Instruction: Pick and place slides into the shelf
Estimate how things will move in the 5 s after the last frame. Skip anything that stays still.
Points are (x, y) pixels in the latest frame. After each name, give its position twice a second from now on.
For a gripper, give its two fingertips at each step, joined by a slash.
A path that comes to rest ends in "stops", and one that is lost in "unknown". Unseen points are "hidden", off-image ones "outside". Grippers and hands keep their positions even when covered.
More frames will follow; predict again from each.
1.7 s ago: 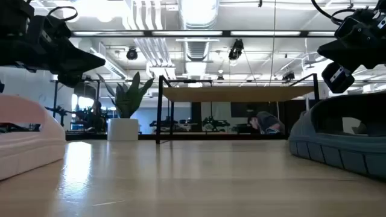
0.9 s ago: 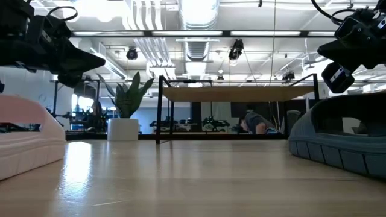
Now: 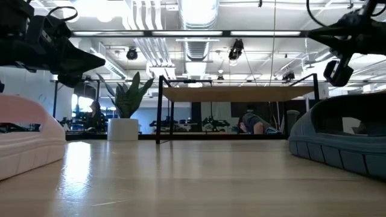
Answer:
black slide sandal: (346, 136) (346, 136) (346, 136) (346, 136) (346, 136) (346, 136) (346, 136) (346, 136) (346, 136) (346, 136) (336, 140)
robot's right gripper: (305, 36)/(305, 36) (301, 35)/(301, 35) (304, 22)/(304, 26) (318, 20)/(316, 25) outside outside outside outside outside outside outside

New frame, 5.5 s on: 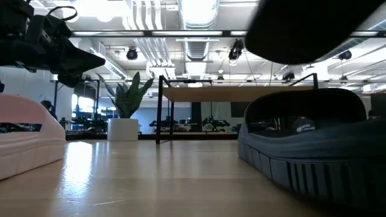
black slide sandal: (312, 22) (260, 24) (256, 38) (257, 53) (259, 69) (260, 77) (262, 77) (264, 77) (262, 77) stops
robot's right gripper: outside (243, 22)/(243, 22) (245, 38)/(245, 38) (247, 65)/(247, 65) (243, 70)/(243, 70) (249, 79)/(249, 77) (247, 72)/(248, 67) (250, 76)/(250, 71) (252, 78)/(253, 73) (261, 81)/(261, 76) (267, 68)/(267, 66)

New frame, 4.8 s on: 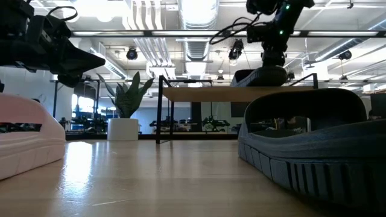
black slide sandal: (317, 148) (317, 148) (317, 148) (317, 148) (317, 147) (317, 146) (315, 145) (300, 141) (282, 138) stops
robot's left gripper: (103, 65)/(103, 65) (103, 65)/(103, 65) (103, 65)/(103, 65) (103, 65)/(103, 65) (103, 65)/(103, 65) (103, 65)/(103, 65) (105, 48)/(105, 48) (103, 29)/(103, 29) (109, 33)/(109, 33) (112, 41)/(112, 41) (114, 44)/(114, 44)
robot's right gripper: (262, 73)/(263, 68) (274, 54)/(273, 57) (328, 50)/(317, 55) (348, 27)/(328, 32) (317, 91)/(307, 84) (297, 103)/(292, 94) (296, 102)/(291, 93) (266, 88)/(265, 78) (267, 99)/(268, 89) (292, 84)/(289, 77) (288, 109)/(286, 100)

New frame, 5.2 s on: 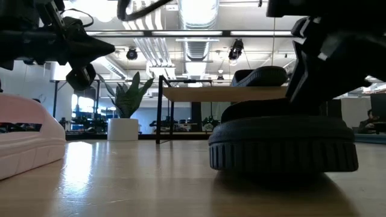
black slide sandal: (282, 139) (288, 104) (287, 77) (261, 76) (235, 76) (214, 76) (216, 77) stops
robot's left gripper: (114, 44)/(114, 44) (114, 45)/(114, 45) (115, 49)/(115, 49) (116, 45)/(116, 45) (118, 41)/(118, 41) (121, 52)/(121, 52) (121, 50)/(121, 50) (121, 49)/(121, 49) (136, 18)/(136, 18) (180, 25)/(180, 25) (195, 59)/(195, 59)
robot's right gripper: (287, 113)/(285, 103) (269, 120)/(270, 112) (235, 61)/(235, 61) (217, 29)/(217, 29) (210, 62)/(210, 62) (212, 76)/(212, 76) (216, 79)/(217, 75) (222, 67)/(223, 62) (251, 42)/(255, 41) (289, 48)/(289, 48) (282, 79)/(282, 79)

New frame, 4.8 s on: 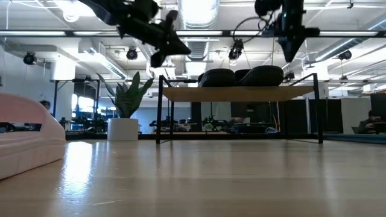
robot's left gripper: (190, 51)/(190, 51) (194, 72)/(194, 72) (192, 81)/(192, 81) (194, 82)/(194, 82) (196, 80)/(196, 80) (191, 82)/(191, 82) (195, 92)/(195, 92) (199, 90)/(199, 90) (196, 84)/(196, 84) (216, 65)/(216, 65) (221, 80)/(221, 80)
robot's right gripper: (287, 65)/(288, 65) (276, 89)/(276, 89) (270, 87)/(270, 87) (265, 87)/(265, 87) (269, 86)/(270, 86) (279, 73)/(279, 73) (278, 76)/(278, 76) (283, 76)/(283, 76) (298, 62)/(298, 62) (307, 70)/(307, 70) (309, 72)/(309, 72)

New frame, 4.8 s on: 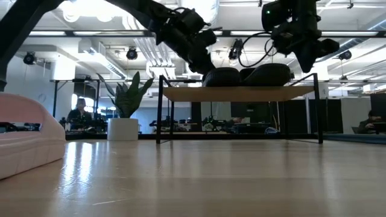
black slide sandal: (265, 75) (265, 75) (265, 75) (261, 77) (259, 77) stops
robot's left gripper: (220, 76)/(220, 76) (220, 81)/(220, 81) (220, 81)/(220, 81) (220, 81)/(220, 81) (217, 71)/(217, 71) (220, 50)/(220, 50) (227, 68)/(227, 68) (226, 69)/(226, 69) (219, 71)/(219, 71) (190, 41)/(190, 41) (155, 74)/(155, 74)
robot's right gripper: (305, 73)/(306, 73) (302, 64)/(302, 65) (280, 72)/(280, 73) (268, 74)/(268, 74) (264, 62)/(264, 62) (273, 47)/(273, 47) (280, 51)/(280, 51) (280, 51)/(280, 51) (280, 51)/(280, 51) (284, 52)/(284, 52) (286, 53)/(286, 53)

